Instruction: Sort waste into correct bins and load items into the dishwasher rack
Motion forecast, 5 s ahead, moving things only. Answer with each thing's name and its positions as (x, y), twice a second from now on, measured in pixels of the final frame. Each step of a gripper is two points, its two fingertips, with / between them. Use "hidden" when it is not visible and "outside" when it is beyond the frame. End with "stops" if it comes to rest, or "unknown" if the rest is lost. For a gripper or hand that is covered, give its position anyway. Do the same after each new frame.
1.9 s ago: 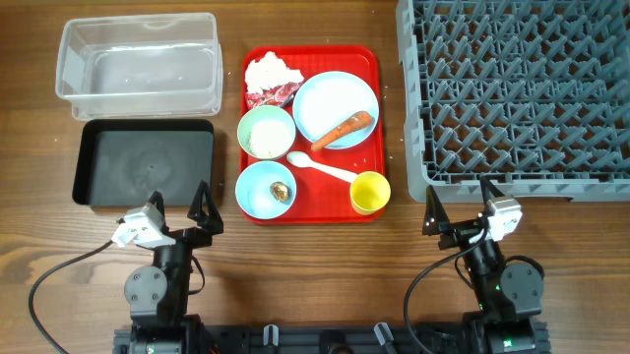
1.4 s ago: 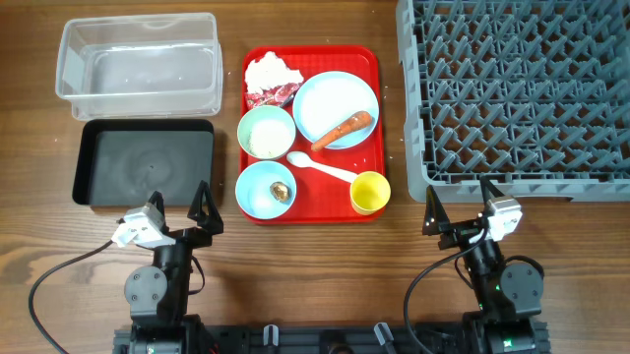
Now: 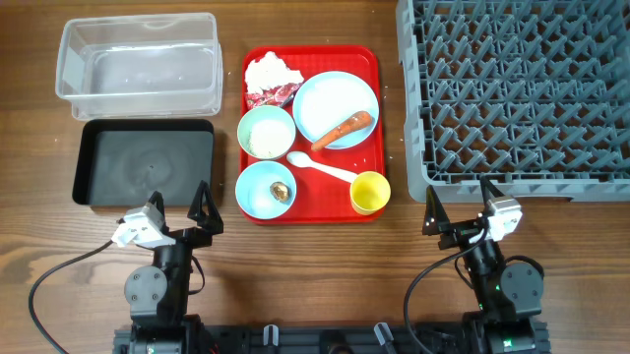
robot's left gripper: (159, 192)/(203, 183) (159, 192)/(203, 183) (160, 192)/(203, 183) (159, 192)/(203, 183) (160, 192)/(203, 183) (159, 193)/(202, 183) (164, 181)/(205, 178) (153, 114)/(204, 105) (228, 21)/(281, 22) (258, 59)/(298, 61) (266, 82)/(292, 79)
robot's right gripper: (430, 188)/(480, 178) (430, 188)/(480, 178) (430, 188)/(480, 178) (430, 188)/(480, 178) (430, 188)/(480, 178) (430, 188)/(480, 178) (437, 181)/(487, 171) (455, 164)/(510, 148) (426, 69)/(481, 64) (393, 100)/(433, 99) (393, 105)/(432, 105)

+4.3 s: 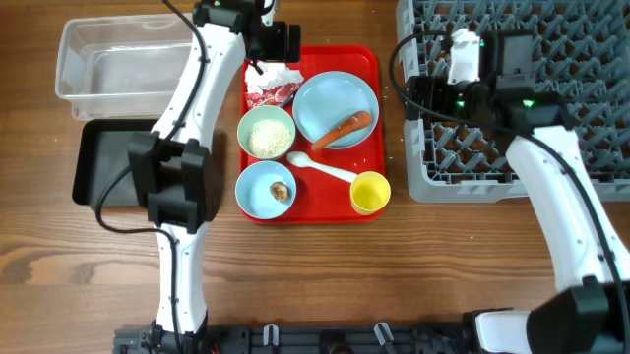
crumpled white napkin: (272, 73) (270, 75) (268, 78) (236, 57) (194, 59) (180, 70) stops
red wrapper: (274, 95) (274, 95) (274, 95) (274, 95) (274, 95) (274, 95) (272, 95) (270, 94) (275, 78) (257, 61) (160, 51)
robot's left gripper: (253, 48)/(298, 50) (264, 79)/(294, 79) (273, 81)/(273, 81) (273, 41)/(273, 41) (151, 45)/(186, 31) (212, 34)/(258, 34) (255, 76)/(295, 86) (260, 81)/(295, 87) (280, 89)/(280, 89) (259, 34)/(259, 34) (132, 45)/(161, 33)
robot's right gripper: (400, 93)/(445, 92) (393, 104)/(432, 104) (392, 105)/(432, 105) (392, 106)/(432, 106) (392, 106)/(432, 107) (392, 107)/(432, 107) (392, 109)/(432, 110) stops

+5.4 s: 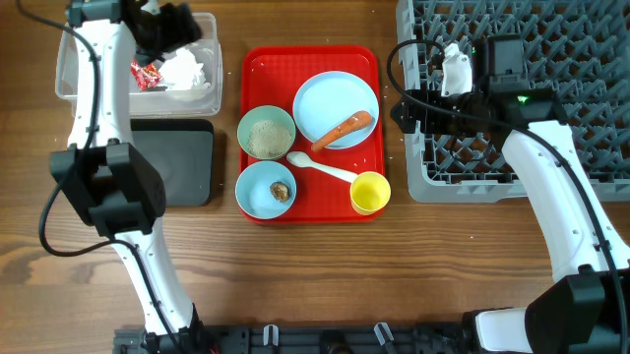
orange carrot: (343, 130) (343, 130) (343, 130) (338, 125) (334, 124) (243, 57) (134, 117) (133, 168) (136, 175) stops
robot's left gripper: (166, 48)/(202, 32) (299, 75)/(338, 93) (328, 108)/(361, 133) (336, 113)/(356, 130) (341, 118)/(344, 120) (258, 23)/(265, 24) (87, 118)/(94, 113) (128, 167)/(134, 162) (117, 179)/(140, 158) (163, 123)/(196, 110) (274, 165)/(302, 171)
robot's right gripper: (393, 113)/(432, 115) (430, 97)/(471, 102) (468, 110)/(515, 120) (467, 110)/(513, 121) (467, 110)/(513, 121) (467, 111)/(512, 121) (466, 112)/(512, 121) (467, 113)/(513, 123) stops

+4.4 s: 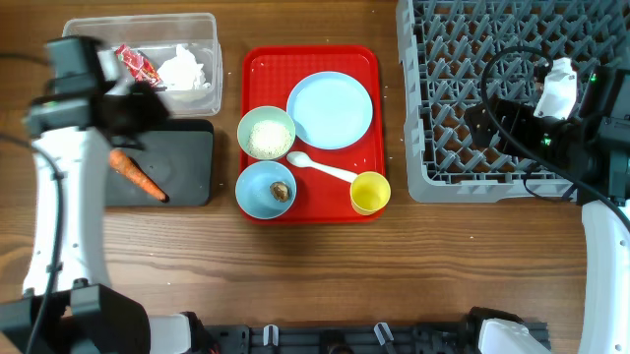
light blue bowl: (266, 190) (266, 190) (266, 189) (268, 183) (270, 177) (227, 157) (167, 138) (174, 123) (236, 147) (283, 171) (294, 184)
brown food scrap: (280, 191) (280, 191) (280, 191) hidden hidden hidden hidden (150, 159) stops
robot's left gripper: (127, 125)/(156, 106) (263, 152)/(292, 156) (291, 182)/(316, 191) (298, 181)/(309, 184) (300, 186)/(300, 186) (229, 146)/(229, 146) (168, 119)/(168, 119) (157, 102)/(157, 102) (245, 120)/(245, 120) (319, 195)/(319, 195) (314, 162)/(340, 181)

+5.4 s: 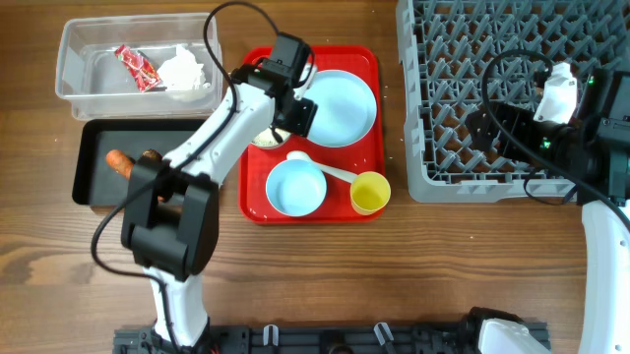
light green bowl: (267, 122) (267, 122) (265, 128) (234, 137) (204, 147) (196, 145) (192, 137) (186, 133) (196, 122) hidden hidden
white rice: (270, 128) (270, 128) (267, 134) (230, 148) (194, 162) (184, 169) stops
robot's left gripper: (280, 112)/(308, 123) (285, 132)/(301, 138) (291, 135)/(291, 135) (224, 118)/(224, 118) (192, 133)/(192, 133) (199, 129)/(199, 129) (182, 117)/(182, 117) (170, 114)/(170, 114) (183, 107)/(183, 107) (285, 119)/(285, 119) (275, 129)/(291, 135)

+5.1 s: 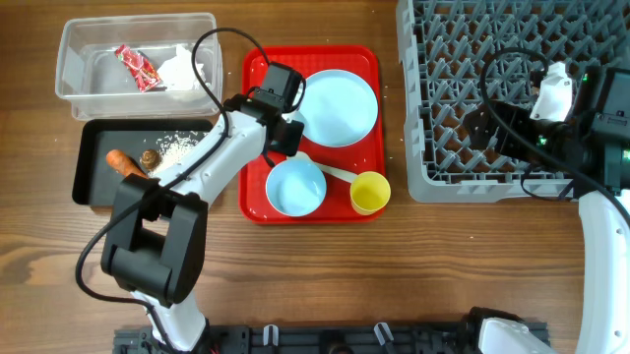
yellow cup: (369, 193) (369, 193) (369, 193) (368, 192) (362, 172) (346, 89) (350, 74) (371, 66) (427, 74) (457, 126) (457, 149)
robot's left gripper: (272, 134)/(291, 141) (291, 86)/(332, 106) (259, 102)/(301, 102) (340, 169)/(371, 187) (355, 184)/(355, 184) (332, 90)/(332, 90) (346, 77)/(346, 77) (345, 78)/(347, 78) (343, 78)/(346, 78) (307, 93)/(315, 93) (278, 100)/(288, 101)
robot's right gripper: (466, 120)/(511, 133) (466, 120)/(511, 133) (405, 132)/(447, 136) (449, 119)/(489, 134) (448, 121)/(489, 135) (414, 106)/(443, 108) (349, 103)/(361, 80) (358, 89)/(367, 73) (432, 75)/(448, 73) (474, 145)/(503, 154) (446, 155)/(478, 165)

